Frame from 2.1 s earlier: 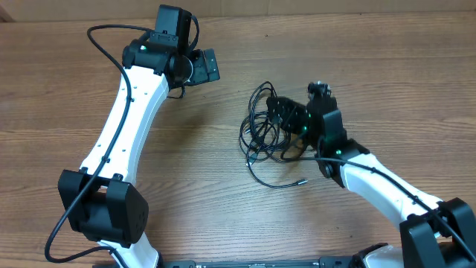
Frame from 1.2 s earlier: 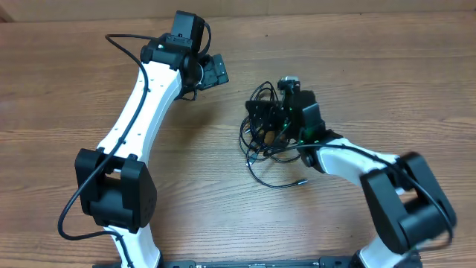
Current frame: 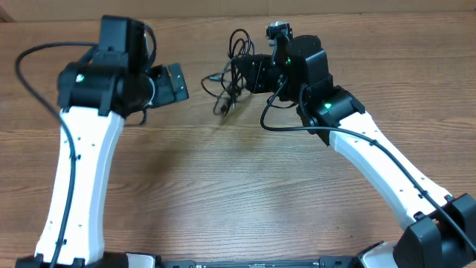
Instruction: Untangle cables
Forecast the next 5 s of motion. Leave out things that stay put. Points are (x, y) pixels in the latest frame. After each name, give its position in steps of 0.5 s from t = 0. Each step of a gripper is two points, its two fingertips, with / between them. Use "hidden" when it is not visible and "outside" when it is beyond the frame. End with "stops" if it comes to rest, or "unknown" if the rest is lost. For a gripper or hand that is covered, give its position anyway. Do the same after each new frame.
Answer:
tangled black cable bundle: (232, 74) (238, 92) (238, 94) (238, 92) (238, 96) (237, 102) (228, 111) (226, 118) (226, 124) (233, 130) (215, 127)
robot's left gripper: (142, 102)/(182, 89) (119, 139)/(164, 126) (112, 180)/(154, 165) (113, 185)/(154, 170) (113, 185)/(155, 170) (113, 185)/(155, 170) (114, 182)/(155, 167) (149, 149)/(181, 141) (206, 120)/(229, 126) (228, 123)/(228, 123) (205, 111)/(205, 111)
robot's right gripper: (239, 63)/(239, 63) (240, 69)/(240, 69) (240, 73)/(240, 73) (240, 70)/(240, 70) (240, 74)/(240, 74) (238, 77)/(238, 77) (230, 87)/(230, 87) (229, 87)/(229, 87) (227, 89)/(227, 90) (229, 87)/(230, 88) (257, 95)/(274, 107)

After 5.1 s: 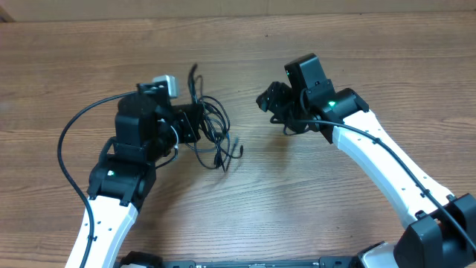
tangled black cable bundle: (211, 127) (206, 121) (199, 118) (196, 111) (194, 107) (193, 104) (206, 90) (235, 94) (268, 117) (229, 127) (223, 119)
robot's left gripper: (200, 107)/(200, 107) (194, 102)/(194, 102) (190, 101)/(190, 101) (190, 96)/(190, 96) (178, 82)/(178, 82) (177, 80)/(177, 79) (185, 72)/(185, 72) (178, 93)/(178, 93) (171, 96)/(172, 95) (179, 102)/(195, 96) (180, 112)/(202, 100)
robot's right gripper: (260, 101)/(279, 114) (241, 115)/(263, 123) (220, 139)/(245, 135) (236, 125)/(236, 125) (248, 115)/(266, 113) (227, 128)/(244, 121) (226, 122)/(227, 122) (297, 111)/(297, 111) (278, 109)/(278, 109) (237, 120)/(237, 120) (236, 106)/(236, 106)

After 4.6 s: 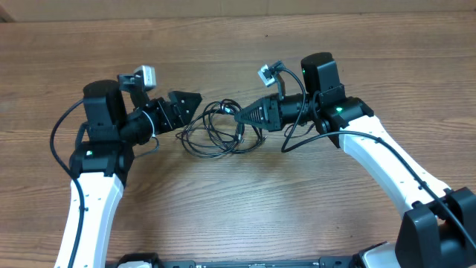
tangled black cable bundle: (221, 130) (224, 117) (226, 104) (228, 94) (235, 93) (242, 93) (249, 92) (245, 104) (247, 110) (224, 121) (221, 123)
robot's left gripper: (178, 105)/(199, 97) (180, 112)/(202, 100) (180, 113)/(202, 100) (180, 113)/(202, 100) (183, 113)/(205, 99) (203, 119)/(226, 108) (214, 107)/(243, 97) (222, 132)/(241, 112) (225, 124)/(225, 124) (202, 107)/(202, 107) (205, 105)/(205, 105)
robot's right gripper: (237, 116)/(237, 116) (237, 105)/(237, 105) (228, 84)/(228, 84) (232, 79)/(232, 79) (246, 74)/(246, 74) (257, 75)/(257, 75) (257, 79)/(257, 79) (258, 81)/(258, 81) (268, 91)/(268, 91) (311, 98)/(321, 100) (270, 93)/(284, 97)

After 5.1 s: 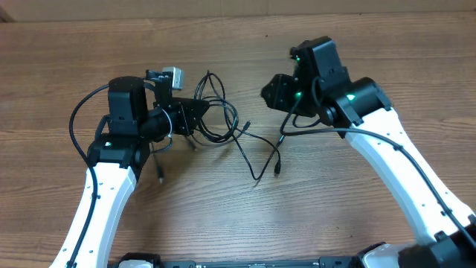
tangled black cable bundle: (222, 124) (238, 120) (254, 116) (262, 114) (262, 115) (261, 115) (245, 91) (238, 82) (235, 77) (234, 77) (230, 77)
robot's left gripper: (208, 104)/(208, 104) (217, 91)/(217, 91) (138, 82)/(138, 82) (162, 96)/(165, 95) (159, 96)/(168, 91) (152, 101)/(173, 89) (156, 115)/(176, 99) stops
robot's right gripper: (262, 95)/(276, 98) (238, 118)/(251, 120) (289, 103)/(303, 109) (260, 101)/(279, 102) (234, 112)/(251, 102) (244, 114)/(244, 114) (227, 69)/(227, 69) (215, 49)/(216, 49) (218, 53)/(218, 53) (218, 54)/(218, 54) (209, 57)/(209, 57)

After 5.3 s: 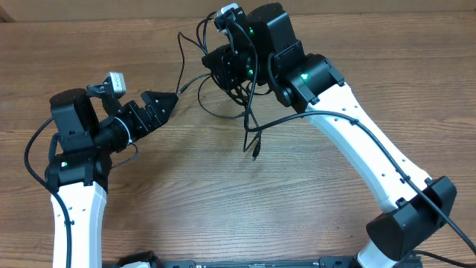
tangled black cable bundle: (227, 78) (226, 79) (223, 83) (222, 87) (222, 88) (222, 89) (223, 89) (231, 90) (249, 83) (257, 74) (251, 79)
robot's left gripper: (155, 112)/(175, 97) (157, 112)/(174, 99) (164, 111)/(173, 104) (181, 103)/(189, 100) (195, 107)/(201, 97) (197, 105)/(194, 79) (220, 90)/(218, 75) (221, 111)/(222, 111) (210, 142)/(216, 140) (201, 139)/(225, 132) (194, 126)/(224, 130)
robot's right gripper: (207, 59)/(207, 59) (206, 59)/(206, 59) (199, 62)/(199, 62) (200, 65)/(200, 65) (201, 65)/(201, 65) (201, 68)/(201, 68) (200, 69)/(201, 69) (214, 57)/(214, 57) (253, 36)/(253, 36) (249, 40)/(249, 40) (244, 40)/(244, 40)

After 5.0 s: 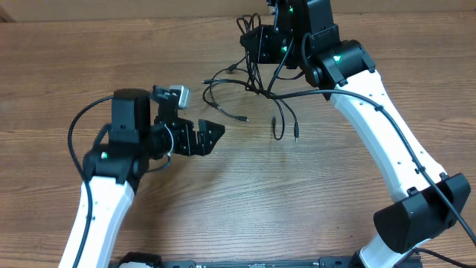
tangled black cable bundle: (251, 79) (239, 85) (235, 100) (231, 102) (211, 101) (203, 103) (202, 105) (203, 108) (199, 111) (195, 115) (190, 118)
robot's left gripper: (194, 126)/(224, 130) (206, 118)/(243, 129) (218, 102)/(255, 111) (238, 99)/(238, 99) (200, 90)/(200, 90) (197, 91)/(197, 91) (197, 93)/(197, 93) (194, 93)/(194, 93) (199, 99)/(200, 99) (182, 99)/(182, 99) (164, 101)/(164, 100)
robot's right gripper: (244, 40)/(244, 40) (228, 45)/(228, 46) (220, 55)/(220, 55) (232, 49)/(234, 49) (274, 56)/(297, 67) (274, 61)/(305, 74) (263, 59)/(295, 74) (255, 62)/(286, 77) (254, 68)/(285, 83) (246, 90)/(279, 104) (225, 113)/(260, 117)

